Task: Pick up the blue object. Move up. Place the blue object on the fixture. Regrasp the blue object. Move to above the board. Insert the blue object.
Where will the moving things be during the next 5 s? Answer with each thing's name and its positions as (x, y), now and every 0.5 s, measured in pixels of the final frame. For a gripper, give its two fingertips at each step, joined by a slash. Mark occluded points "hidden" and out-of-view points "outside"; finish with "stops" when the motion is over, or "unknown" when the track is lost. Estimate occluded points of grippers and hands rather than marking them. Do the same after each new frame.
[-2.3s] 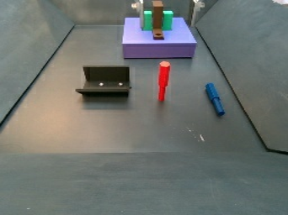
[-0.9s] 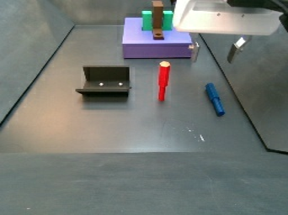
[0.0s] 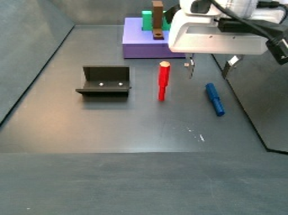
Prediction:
blue stepped peg: (215, 99) (215, 99) (215, 99) (215, 99) (213, 100) (211, 101) (212, 102) (211, 101) (216, 93) (213, 75) (200, 51)
gripper: (189, 75)/(222, 76) (188, 83)/(220, 84) (189, 87)/(220, 88) (188, 87)/(219, 88) (189, 90)/(219, 91) (198, 91)/(212, 91) (197, 91)/(211, 91) (197, 90)/(211, 90) (199, 81)/(213, 82) (202, 72)/(217, 72) (192, 46)/(209, 48)

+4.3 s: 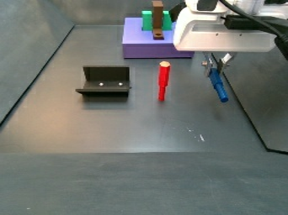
blue stepped peg: (219, 85) (205, 61) (191, 37) (174, 24) (155, 25) (137, 34) (124, 45) (108, 51) (101, 51) (99, 56) (100, 60)
gripper: (203, 74)/(218, 75) (198, 59)/(215, 60) (181, 25)/(199, 28) (165, 7)/(184, 10) (146, 9)/(165, 14) (130, 16)/(148, 20) (117, 29)/(134, 33) (102, 34)/(119, 38) (94, 32)/(110, 36) (93, 42)/(108, 45) (92, 46)/(107, 48)

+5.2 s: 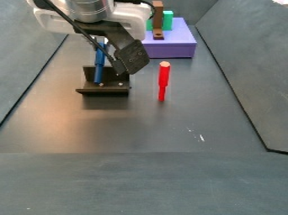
blue stepped peg: (99, 61) (103, 65) (105, 68) stops
gripper: (92, 47)/(107, 49) (95, 50)/(110, 52) (98, 55)/(112, 57) (97, 54)/(112, 55) (97, 55)/(111, 56) (97, 55)/(111, 57) (86, 51)/(119, 55) (79, 33)/(114, 38) (79, 38)/(114, 43) (86, 45)/(119, 48) (80, 48)/(111, 51)

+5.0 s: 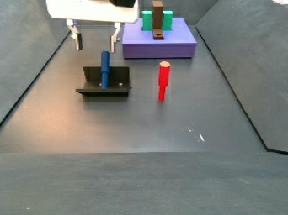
gripper: (80, 48)/(111, 51) (83, 54)/(114, 56) (93, 57)/(125, 58) (87, 55)/(119, 56) (87, 58)/(119, 59) (82, 57)/(114, 59) (85, 63)/(117, 66) (85, 63)/(117, 66) (92, 63)/(107, 64) (94, 63)/(109, 64) (96, 63)/(110, 64)

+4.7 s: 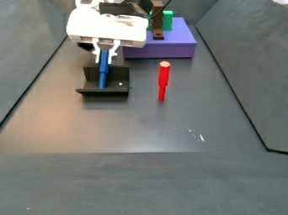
gripper: (96, 64)/(110, 65) (97, 62)/(111, 63) (83, 1)/(101, 3) outside outside outside outside outside outside outside outside

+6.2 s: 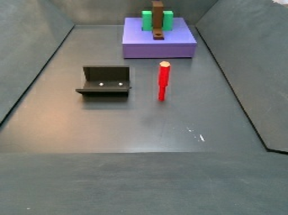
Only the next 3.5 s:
gripper: outside outside outside (150, 1)/(160, 0) (150, 7)/(160, 6) (149, 7)/(158, 7) (149, 8)/(158, 7) (149, 13)/(159, 12)

